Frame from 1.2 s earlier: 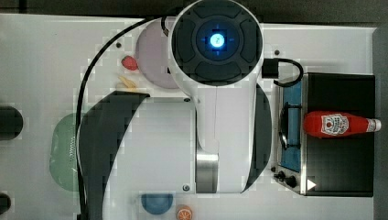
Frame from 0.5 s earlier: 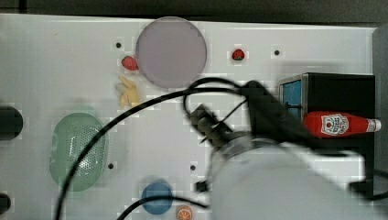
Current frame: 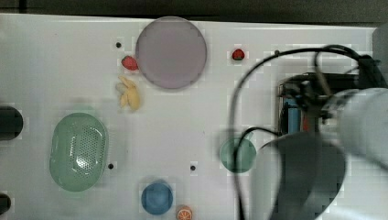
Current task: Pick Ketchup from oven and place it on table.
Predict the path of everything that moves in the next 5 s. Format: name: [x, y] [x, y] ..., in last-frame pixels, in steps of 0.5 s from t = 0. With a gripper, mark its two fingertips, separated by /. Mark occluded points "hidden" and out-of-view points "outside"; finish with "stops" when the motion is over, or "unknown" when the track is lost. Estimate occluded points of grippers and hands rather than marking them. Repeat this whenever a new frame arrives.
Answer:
red ketchup bottle: [339, 124] [339, 124] [339, 124] [343, 123] [346, 121] [349, 119] [328, 78] hidden hidden [207, 104] [210, 113]
gripper: [316, 134]/[296, 96] [368, 151]/[361, 115] [359, 140]/[356, 107] [330, 135]/[328, 105] [333, 131]/[332, 108] [346, 135]/[340, 110] [325, 100]/[308, 78] [248, 79]/[224, 66] [204, 116]/[183, 107] [208, 123]/[190, 115] [215, 132]/[197, 122]

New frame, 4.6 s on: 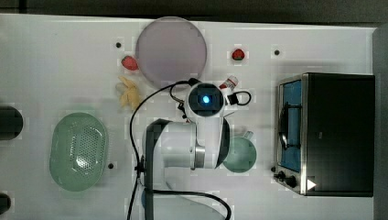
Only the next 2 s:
red ketchup bottle: [207, 104] [212, 117] [216, 122] hidden [216, 122]
gripper: [210, 122]/[192, 114] [219, 133]/[198, 121] [219, 137]/[197, 120] [241, 109]/[212, 80] [263, 116]/[228, 75]

